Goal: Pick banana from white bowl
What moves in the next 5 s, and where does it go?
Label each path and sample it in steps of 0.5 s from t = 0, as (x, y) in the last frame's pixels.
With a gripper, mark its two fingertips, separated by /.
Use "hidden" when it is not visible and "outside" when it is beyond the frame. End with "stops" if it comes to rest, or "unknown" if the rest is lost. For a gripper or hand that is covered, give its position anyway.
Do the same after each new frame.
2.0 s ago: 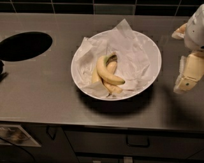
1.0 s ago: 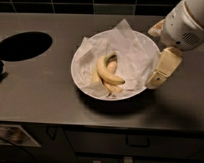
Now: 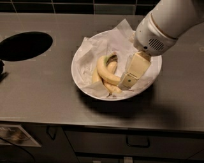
robot gripper: (120, 88)/(129, 39) (114, 84)/(123, 46) (109, 80)/(117, 53) (107, 78)/(115, 56) (104, 79)/(113, 60) (102, 81)/(111, 64) (102, 82)/(110, 67) (102, 81)/(109, 69) (103, 80)/(108, 71) (104, 78)/(109, 70) (105, 75)/(110, 67)

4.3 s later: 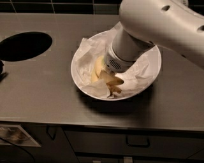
yellow banana with green neck: (107, 71) (110, 68) (113, 66) (117, 67) (123, 74) (126, 79) stops
robot gripper: (103, 79)/(108, 71) (105, 76)/(109, 68) (106, 72)/(111, 64) (108, 69)/(112, 61) (109, 67)/(113, 60) (110, 65)/(113, 59) (109, 66)/(113, 58) (106, 81)/(120, 47) (107, 85)/(124, 46) (111, 83)/(126, 50) (117, 81)/(129, 56)

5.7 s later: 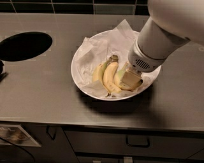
yellow banana with green neck: (126, 79) (126, 79) (126, 79) (126, 79) (125, 79) (125, 79) (125, 78) (125, 78) (127, 79) (129, 79) (132, 77)
robot gripper: (122, 86)/(130, 65) (123, 89)/(130, 69) (122, 91)/(129, 72) (122, 92)/(129, 73) (121, 92)/(127, 75) (120, 93)/(126, 77) (120, 93)/(125, 78) (121, 91)/(125, 80) (123, 90)/(128, 81) (125, 89)/(130, 80) (127, 87)/(132, 78)

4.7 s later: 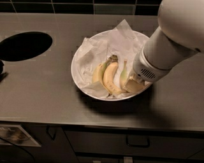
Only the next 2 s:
yellow banana with green neck: (130, 79) (133, 76) (134, 72) (134, 67) (133, 61)
robot gripper: (125, 89)/(130, 80) (128, 86)/(133, 77) (130, 83)/(134, 72) (132, 80)/(136, 67) (134, 75)/(137, 62)

